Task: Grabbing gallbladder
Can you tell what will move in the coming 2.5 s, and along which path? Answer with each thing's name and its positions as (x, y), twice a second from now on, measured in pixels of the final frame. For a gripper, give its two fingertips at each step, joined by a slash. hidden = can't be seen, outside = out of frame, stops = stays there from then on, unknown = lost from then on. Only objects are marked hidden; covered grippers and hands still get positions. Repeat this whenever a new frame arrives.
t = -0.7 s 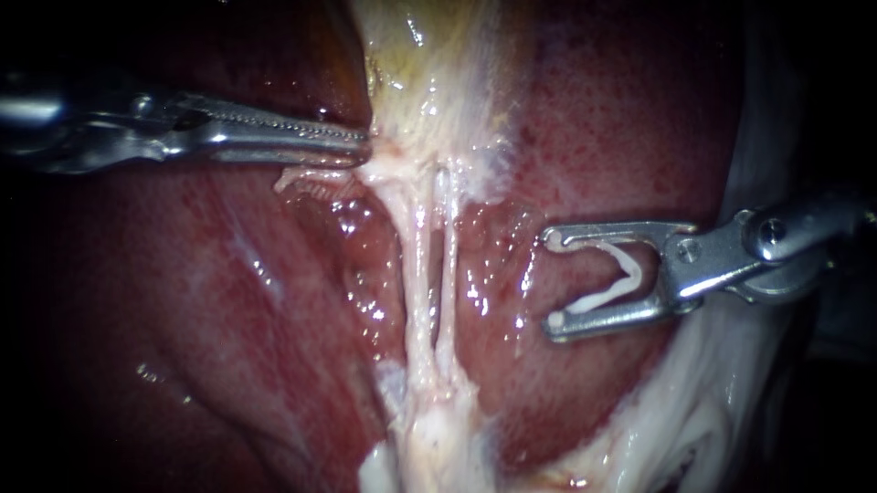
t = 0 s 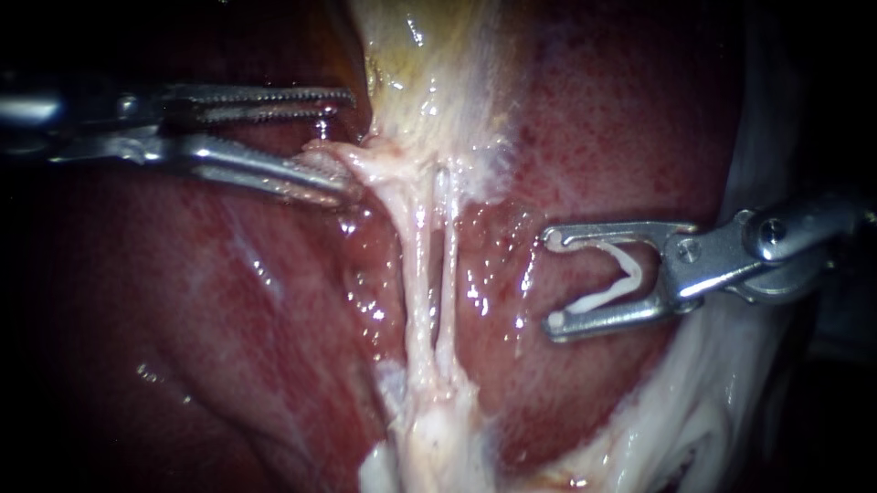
left gripper: (354, 99)/(348, 201) (367, 126)/(358, 215) (371, 152)/(362, 216) (363, 165)/(359, 192) (341, 146)/(338, 156) (312, 122)/(310, 133)

